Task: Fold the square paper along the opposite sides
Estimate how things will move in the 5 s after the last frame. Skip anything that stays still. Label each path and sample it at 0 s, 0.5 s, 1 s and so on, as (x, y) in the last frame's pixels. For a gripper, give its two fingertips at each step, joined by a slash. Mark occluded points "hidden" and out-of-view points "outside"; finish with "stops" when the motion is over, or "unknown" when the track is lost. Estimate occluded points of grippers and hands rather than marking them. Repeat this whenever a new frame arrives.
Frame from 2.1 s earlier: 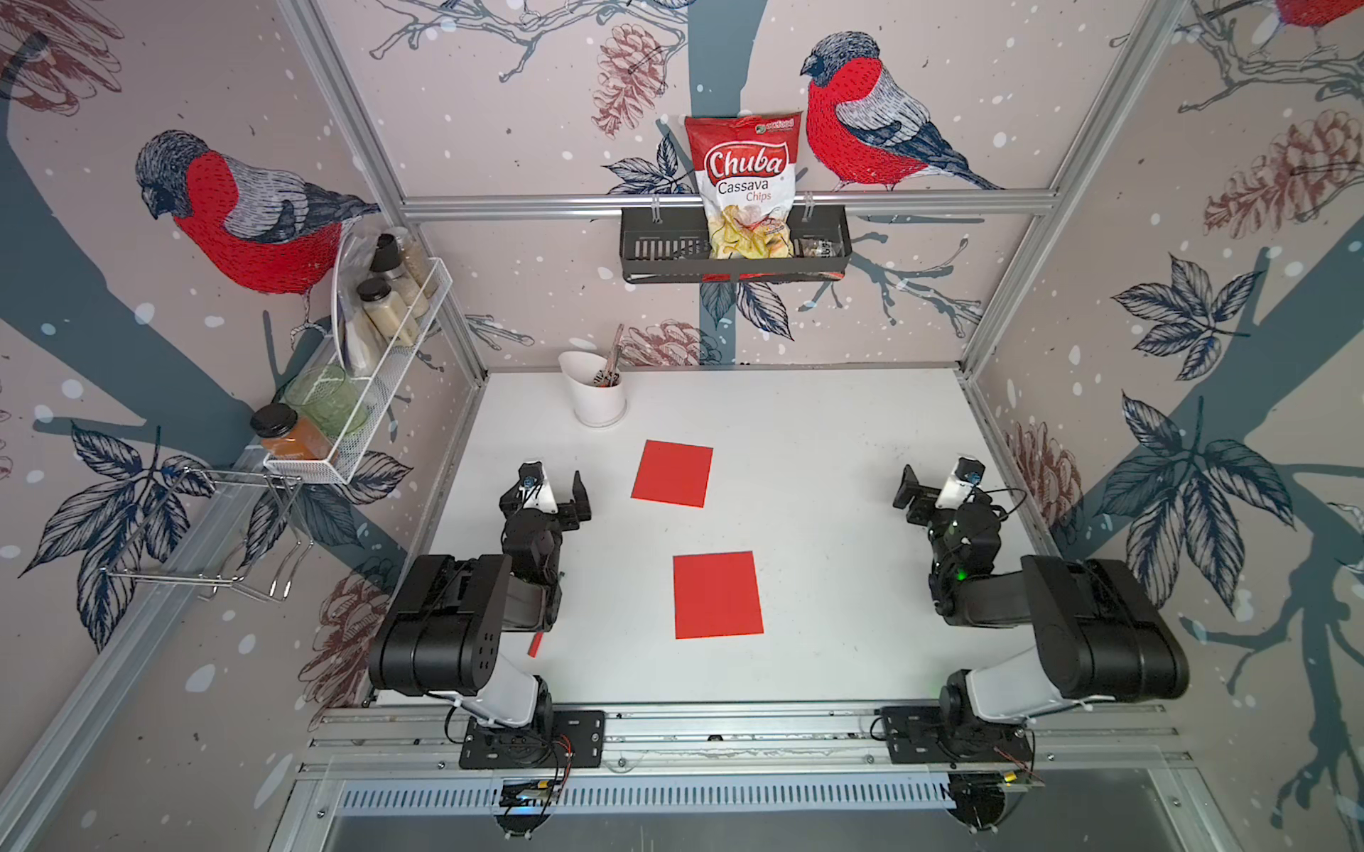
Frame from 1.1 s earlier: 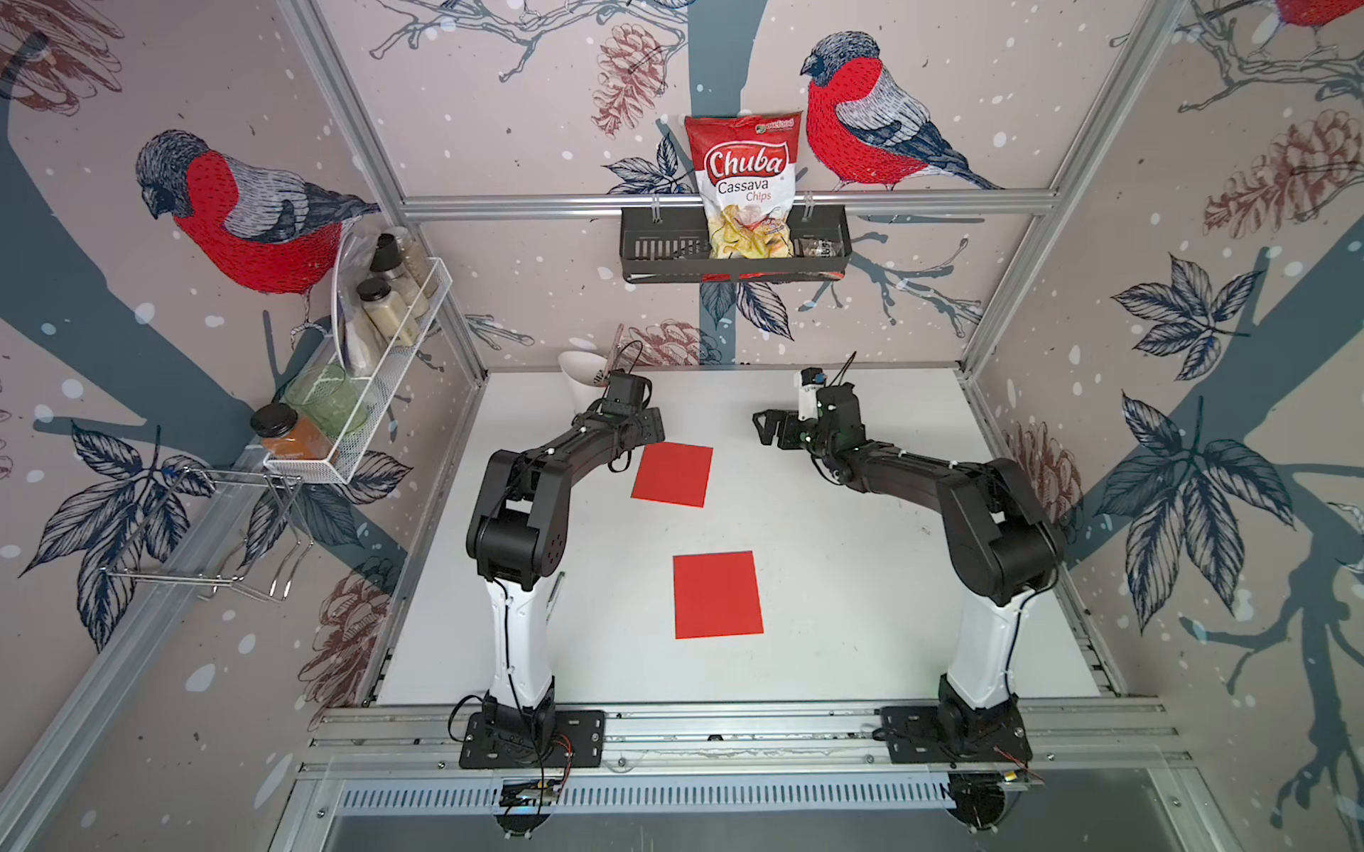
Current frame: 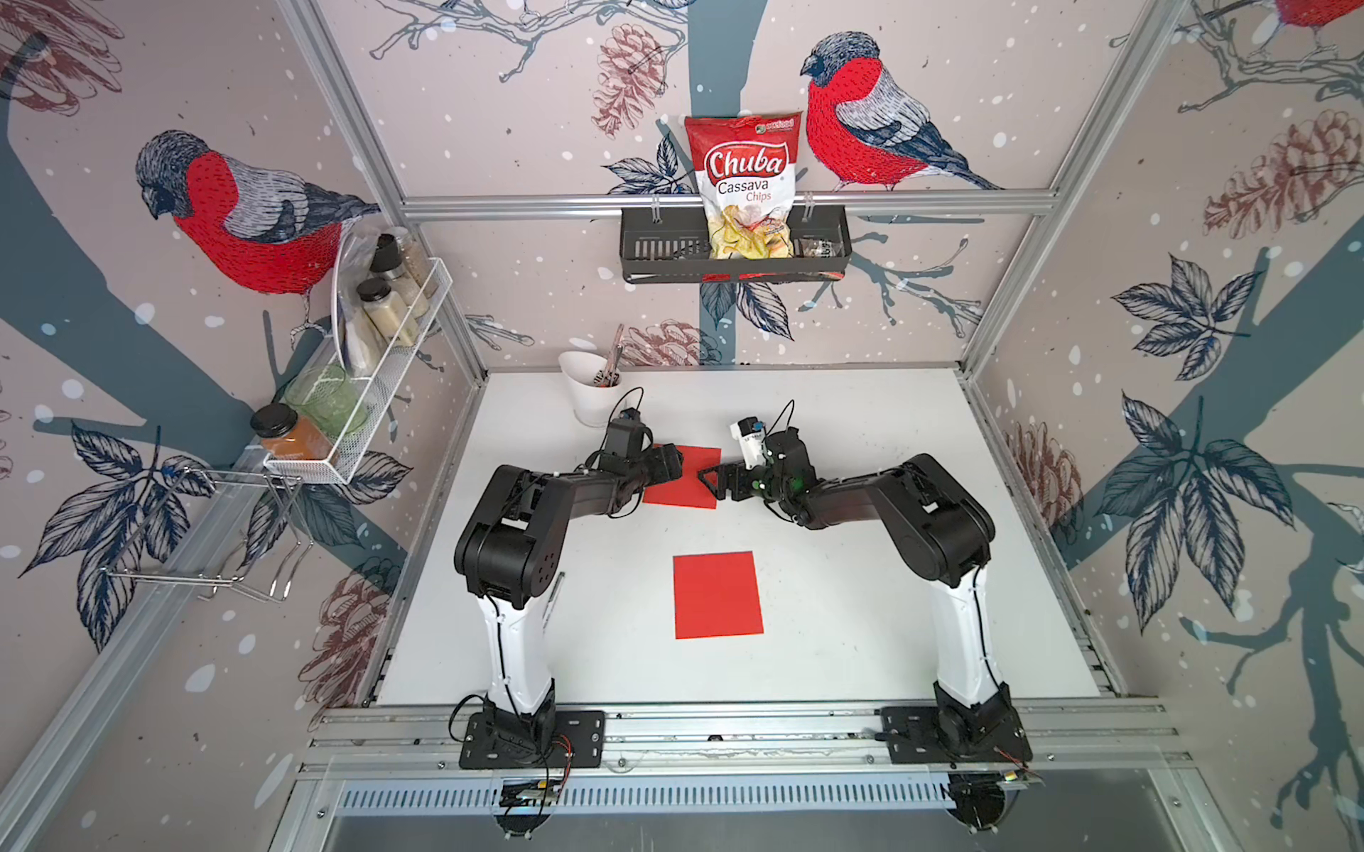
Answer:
red square paper: (682, 475) (684, 477) (684, 477) (694, 476) (720, 473) (719, 475) (715, 470) (718, 435) (721, 406) (723, 400) (725, 394)
robot's left gripper: (650, 472)/(682, 463) (649, 473)/(684, 464) (650, 473)/(681, 466) (672, 483)/(703, 477) (689, 494)/(722, 487) (689, 484)/(717, 479) (692, 488)/(702, 486) (702, 416)/(713, 412) (704, 409)/(712, 405) (702, 406)/(710, 403) (695, 403)/(708, 397)
robot's right gripper: (698, 476)/(726, 469) (694, 479)/(716, 471) (685, 486)/(704, 477) (733, 463)/(757, 468) (737, 477)/(759, 479) (722, 485)/(742, 482) (742, 459)/(763, 461) (771, 408)/(782, 419) (752, 394)/(751, 406) (744, 395)/(742, 401) (751, 386)/(751, 386)

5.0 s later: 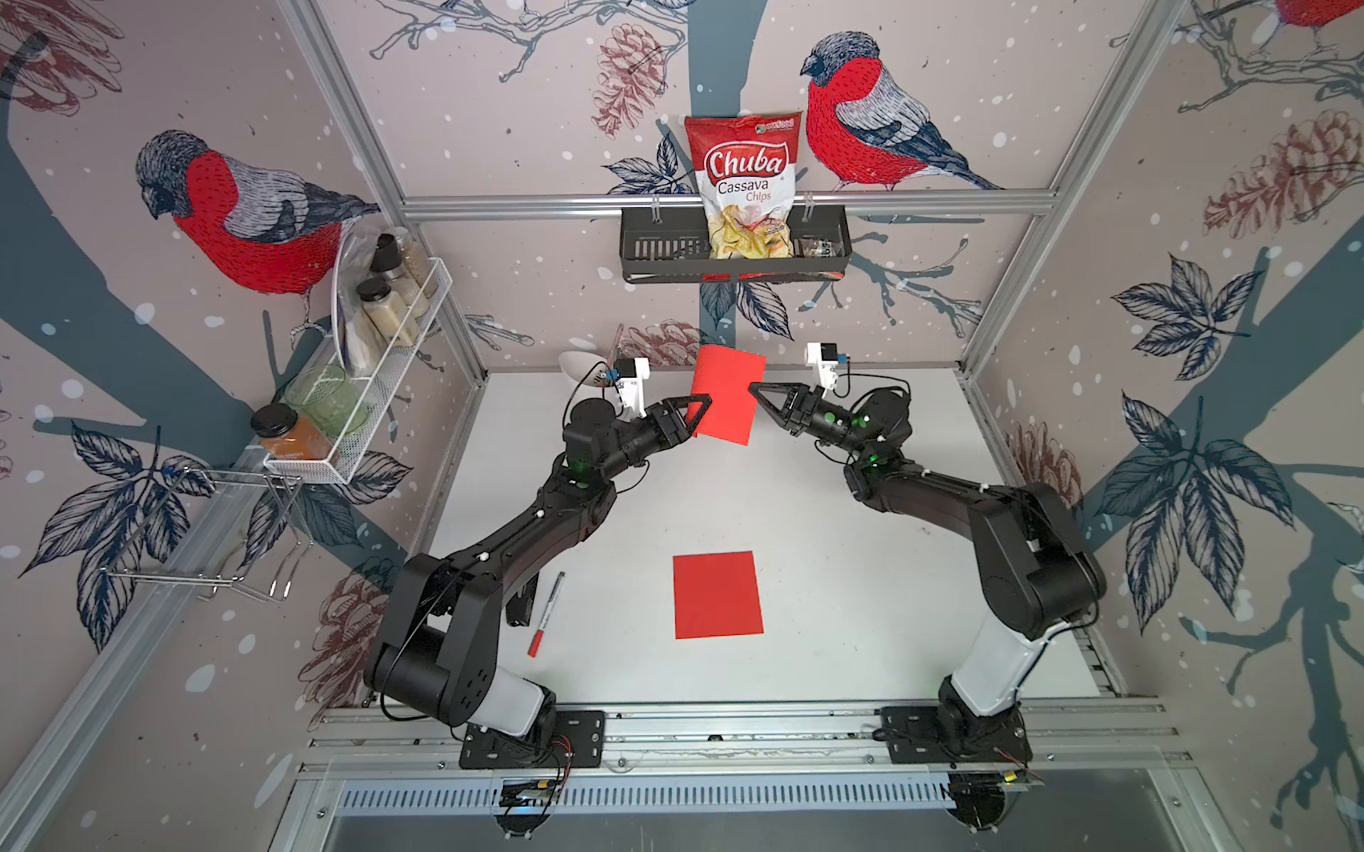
robot's right gripper: (751, 386)/(751, 386) (754, 363)/(754, 362) (756, 370)/(756, 370) (757, 368)/(757, 367) (760, 367)/(760, 367) (772, 368)/(773, 368) (768, 375)/(768, 375) (770, 375)/(771, 375) (780, 375)/(783, 373) (790, 373)/(801, 375) (763, 382)/(762, 384)

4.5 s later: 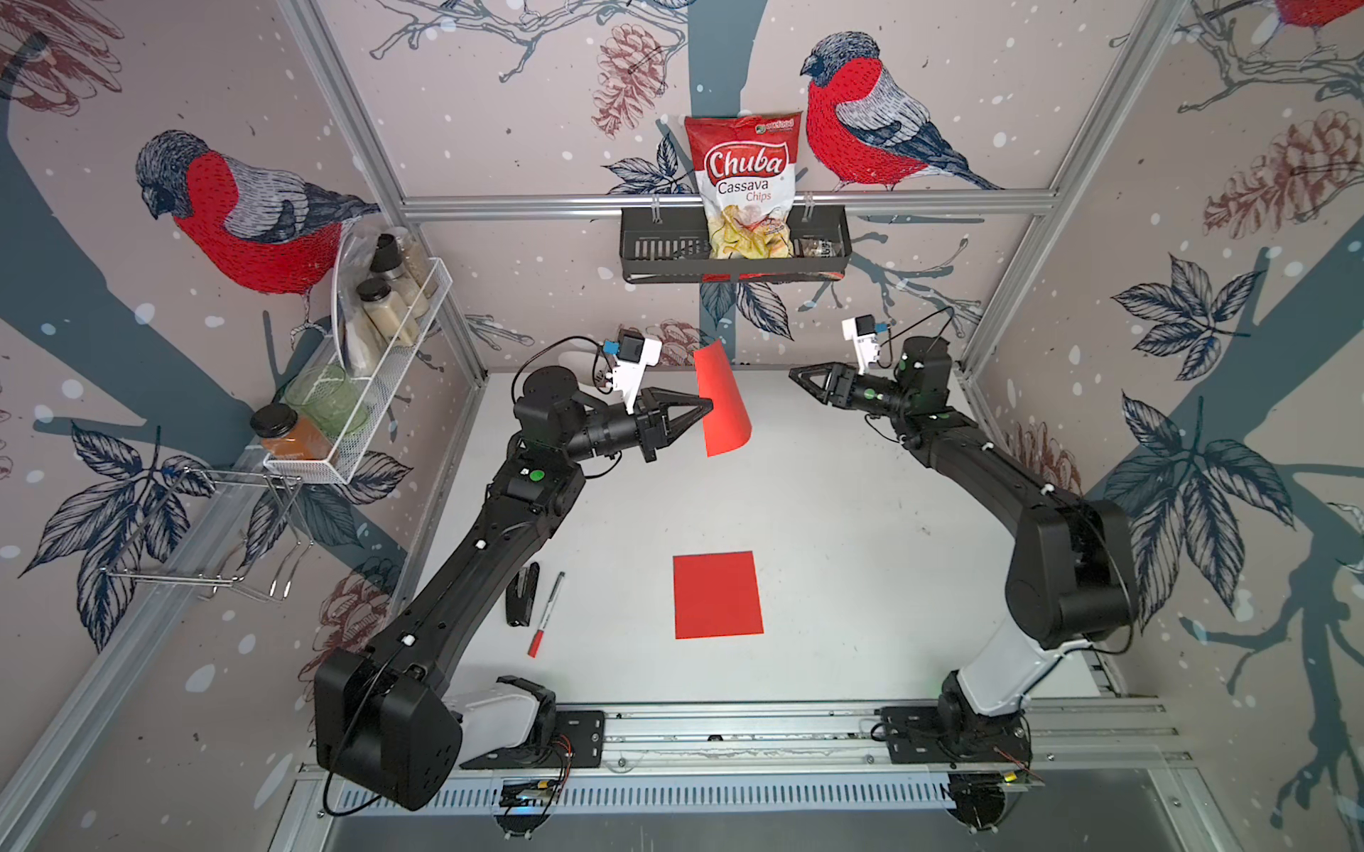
robot's right gripper: (790, 373)/(801, 375) (763, 382)/(762, 384) (763, 397)/(749, 390) (739, 403)/(722, 394) (717, 413)/(706, 404) (711, 422)/(705, 415) (707, 421)/(703, 413) (700, 426)/(698, 418) (698, 428)/(697, 419) (717, 423)/(714, 409) (735, 418)/(720, 400)

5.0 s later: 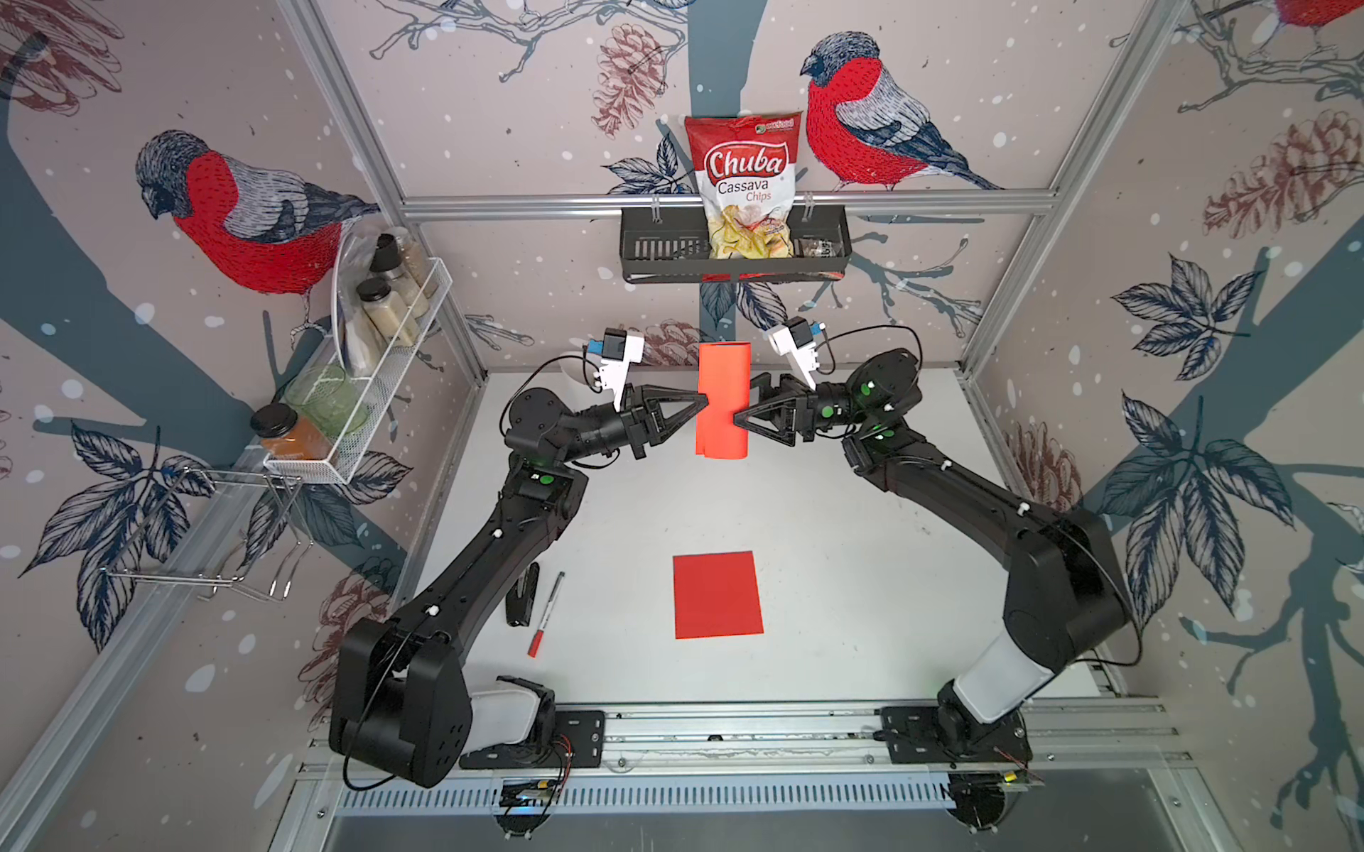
robot's right gripper: (735, 418)/(720, 400) (730, 413)/(720, 402) (723, 412)/(716, 404) (718, 409)/(714, 403) (711, 409)/(708, 402) (712, 410)/(709, 403) (729, 424)/(717, 406) (732, 417)/(725, 409) (735, 412)/(734, 411) (745, 396)/(731, 380) (748, 377)/(747, 376)

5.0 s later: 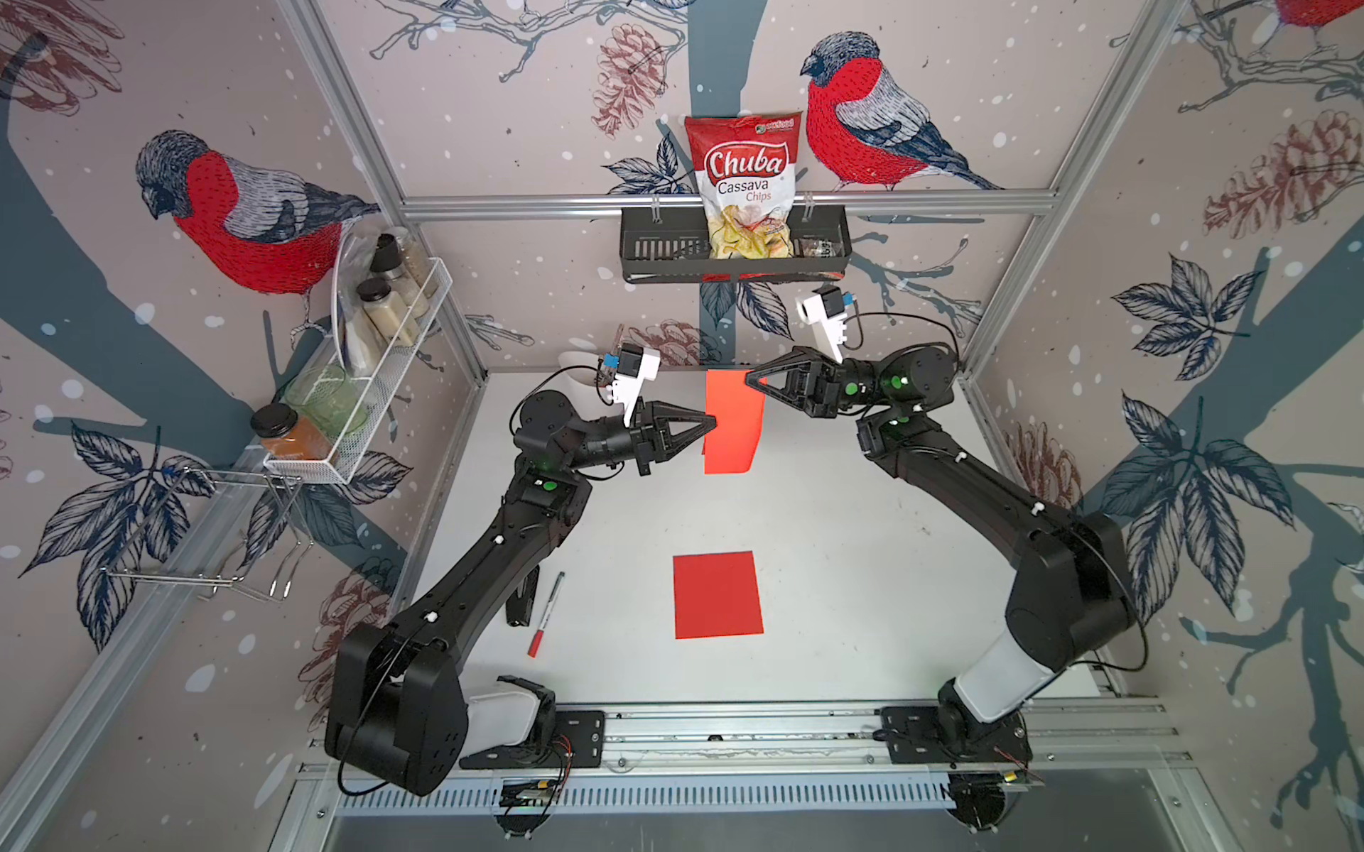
red square paper: (733, 420) (734, 416) (737, 409) (736, 411) (724, 440) (717, 490) (717, 488) (727, 495) (738, 503) stops
robot's left gripper: (714, 420)/(714, 421) (715, 416)/(715, 417) (718, 410)/(718, 410) (718, 411)/(718, 411) (719, 447)/(719, 447) (710, 482)/(710, 482) (712, 479)/(712, 479) (742, 495)/(742, 496) stops
robot's right gripper: (748, 377)/(747, 375) (750, 443)/(740, 407) (748, 451)/(745, 442) (755, 449)/(752, 439) (761, 478)/(787, 455) (751, 487)/(778, 466) (743, 492)/(755, 484) (760, 502)/(768, 499) (757, 508)/(760, 507) stops

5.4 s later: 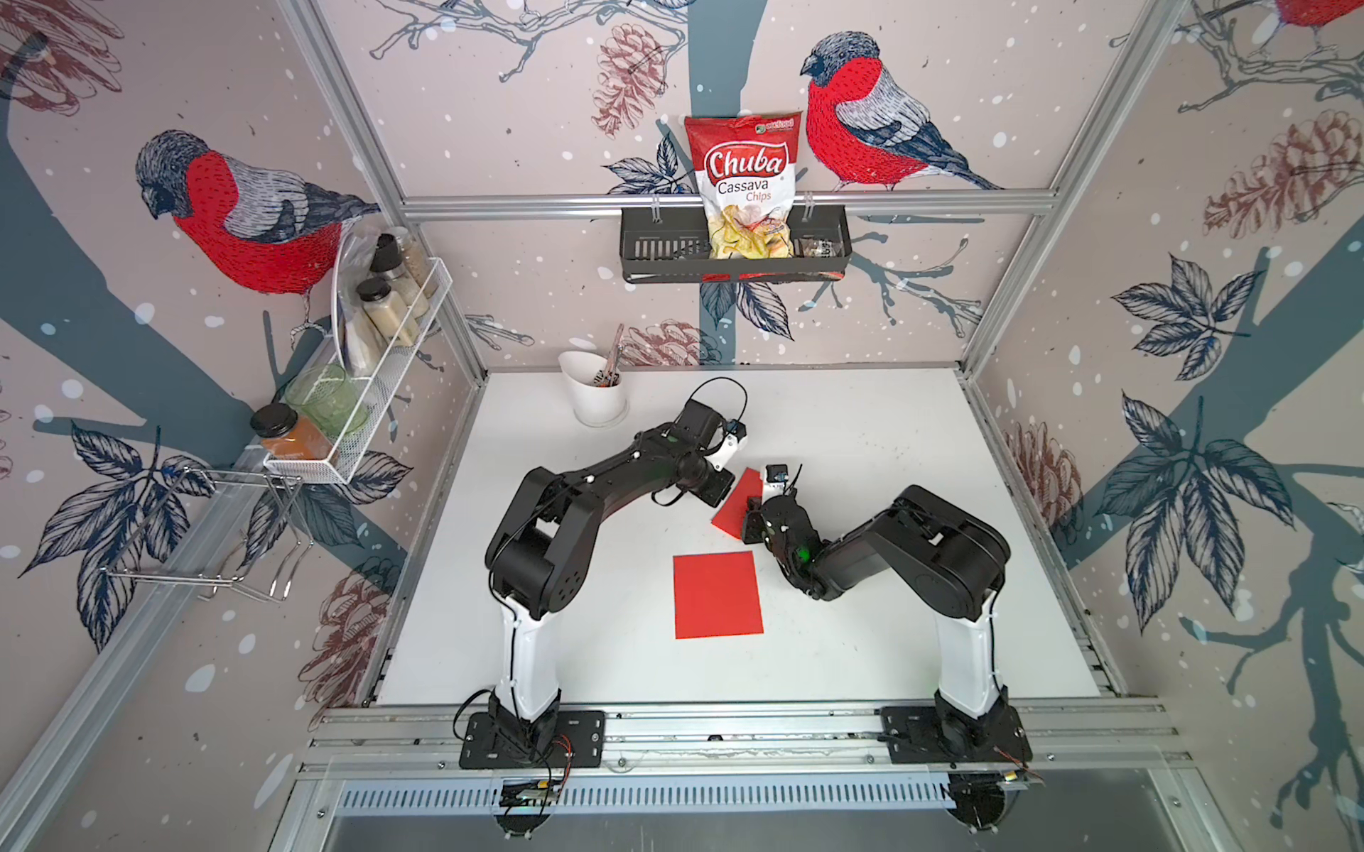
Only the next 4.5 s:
red square paper: (742, 505) (752, 511) (761, 513) (763, 515) (763, 520) (763, 526) (767, 526) (769, 520) (754, 512) (746, 513)
robot's left gripper: (724, 488)/(728, 491) (748, 505)/(751, 506) (753, 536)/(754, 537) (757, 539)/(758, 539) (755, 551)/(756, 551) (761, 555)/(761, 556) (751, 554)/(751, 554) (757, 546)/(757, 546) (741, 541)/(741, 541) (734, 541)/(735, 541)
robot's right gripper: (750, 502)/(751, 502) (759, 507)/(760, 507) (763, 505)/(764, 506) (762, 505)/(763, 506) (767, 513)/(768, 513) (780, 511)/(781, 511) (794, 504)/(796, 504) (807, 495)/(808, 495) (766, 494)/(767, 493) (754, 515)/(756, 515)

